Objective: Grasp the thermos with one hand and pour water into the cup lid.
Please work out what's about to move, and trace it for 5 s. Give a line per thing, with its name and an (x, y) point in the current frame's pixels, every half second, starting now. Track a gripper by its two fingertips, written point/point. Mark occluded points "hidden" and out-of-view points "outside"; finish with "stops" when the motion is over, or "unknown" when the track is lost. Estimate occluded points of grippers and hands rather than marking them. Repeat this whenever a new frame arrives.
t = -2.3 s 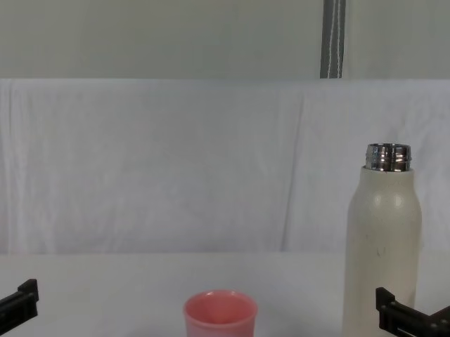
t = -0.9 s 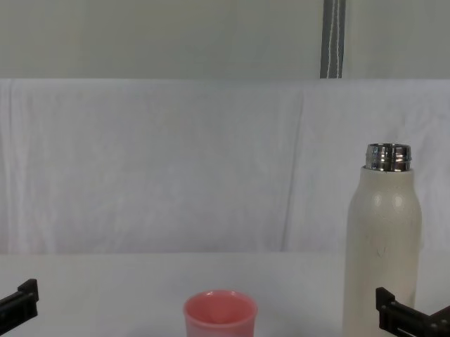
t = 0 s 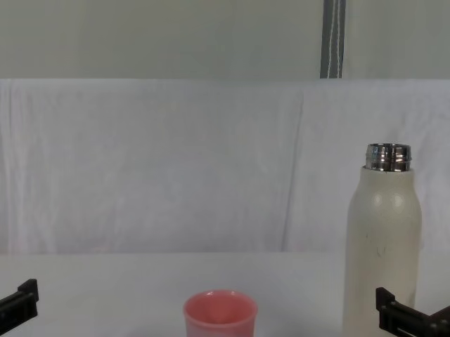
robot's right gripper: (377, 288)/outside (377, 288)/outside (377, 290)/(449, 279) (382, 285)/outside (373, 287)/(437, 285) (357, 294)/(419, 289) (356, 296)/(416, 292) (351, 293)/(409, 288) (346, 292)/(402, 287) (340, 286)/(396, 282) (343, 286)/(395, 282)

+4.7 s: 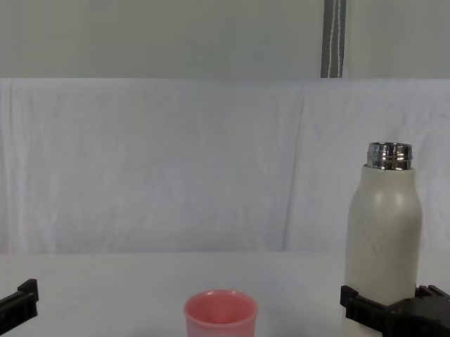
cream thermos bottle: (383, 251) (385, 251) (385, 250) (386, 248) (383, 242) (378, 238) (372, 242) (368, 251) (362, 259) (354, 266) (347, 269)
robot's right gripper: (342, 286)/(395, 282) (343, 286)/(396, 282) (343, 287)/(396, 282) (344, 282)/(398, 274) (349, 280)/(402, 259) (357, 280)/(407, 242) (357, 284)/(402, 236) (362, 295)/(401, 240) (372, 300)/(405, 240) (369, 307)/(398, 244) (359, 309)/(384, 245)

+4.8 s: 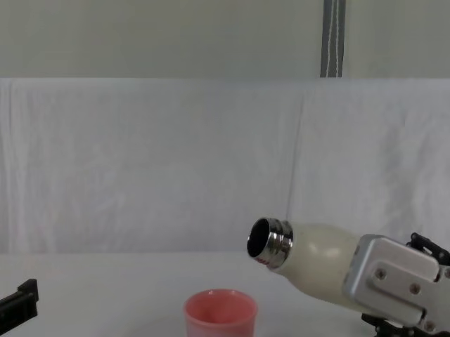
cream thermos bottle: (349, 270) (344, 268) (345, 264) (346, 260) (345, 254) (343, 253) (342, 253) stops
robot's right gripper: (362, 310)/(388, 246) (356, 306)/(379, 242) (358, 300)/(378, 235) (362, 293)/(379, 228) (362, 283)/(377, 219) (361, 280)/(374, 216) (359, 278)/(371, 214) (357, 275)/(368, 211) stops

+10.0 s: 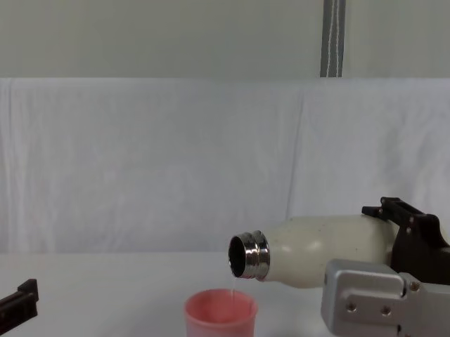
cream thermos bottle: (336, 251) (337, 250) (351, 242) (364, 234) (385, 226) (411, 215) (433, 203) (449, 198) (446, 213) (440, 230) (430, 238)
robot's right gripper: (354, 275)/(364, 210) (354, 274)/(365, 210) (351, 274)/(368, 210) (358, 270)/(388, 210) (383, 265)/(425, 212) (394, 256)/(445, 215) (397, 244)/outside (411, 228)/outside (406, 239)/outside (397, 259)/(447, 259) (387, 265)/(436, 264)

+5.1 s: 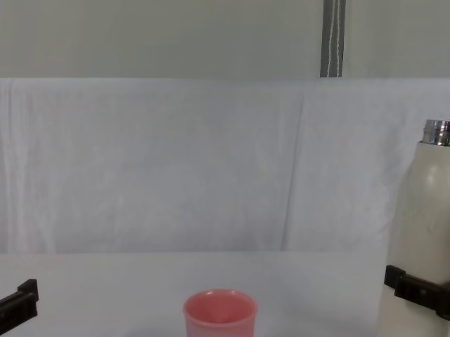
cream thermos bottle: (428, 239) (418, 246) (416, 249) (414, 250) stops
robot's right gripper: (385, 267)/(433, 266) (378, 279)/(425, 274) (375, 283)/(422, 277) (376, 284)/(423, 278) (376, 286)/(423, 280) stops

